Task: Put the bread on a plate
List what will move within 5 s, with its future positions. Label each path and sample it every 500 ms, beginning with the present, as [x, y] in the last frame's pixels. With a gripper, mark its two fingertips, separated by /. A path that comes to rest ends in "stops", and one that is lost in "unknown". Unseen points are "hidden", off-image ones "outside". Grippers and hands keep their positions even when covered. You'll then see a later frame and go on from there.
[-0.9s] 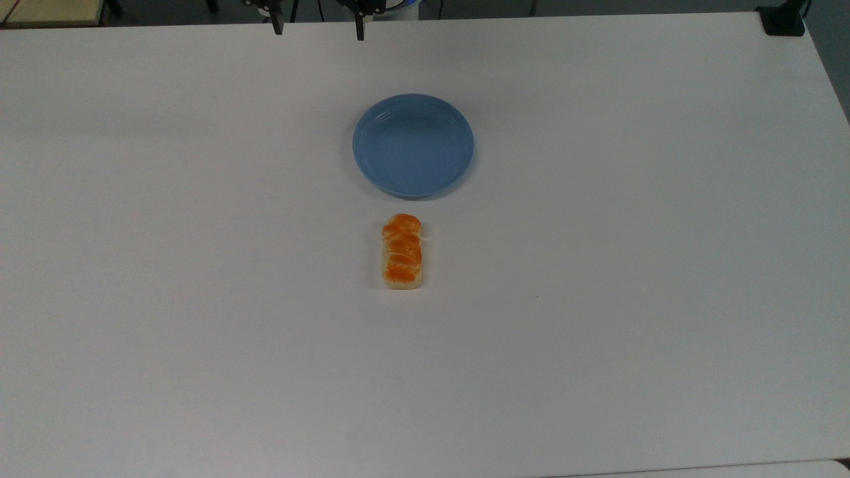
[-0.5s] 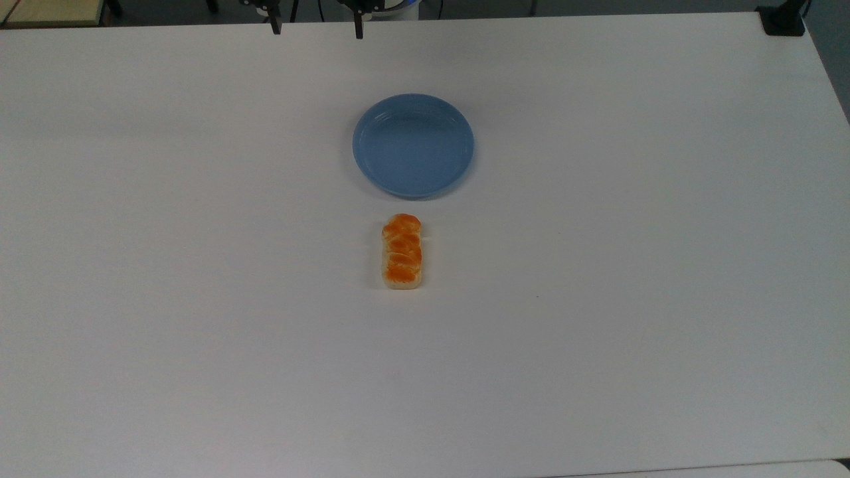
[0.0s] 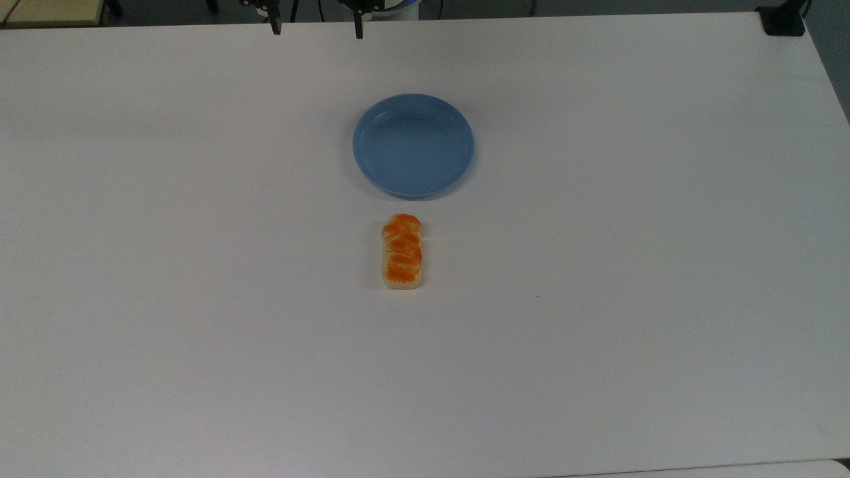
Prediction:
golden bread roll: [402, 251] [402, 251] [402, 251] [402, 251] [402, 251] [401, 252] [396, 246] [391, 182] [398, 147] [412, 145] [413, 147]
gripper: [282, 31]/[356, 34] [285, 67]/[357, 69] [340, 153]/[407, 151] [367, 217]/[428, 217] [375, 244]/[431, 244] [383, 259]/[420, 259] [380, 256]/[411, 256] [374, 189]/[405, 188] [383, 156]/[412, 155] [399, 153]/[428, 153] [391, 149]/[437, 149]

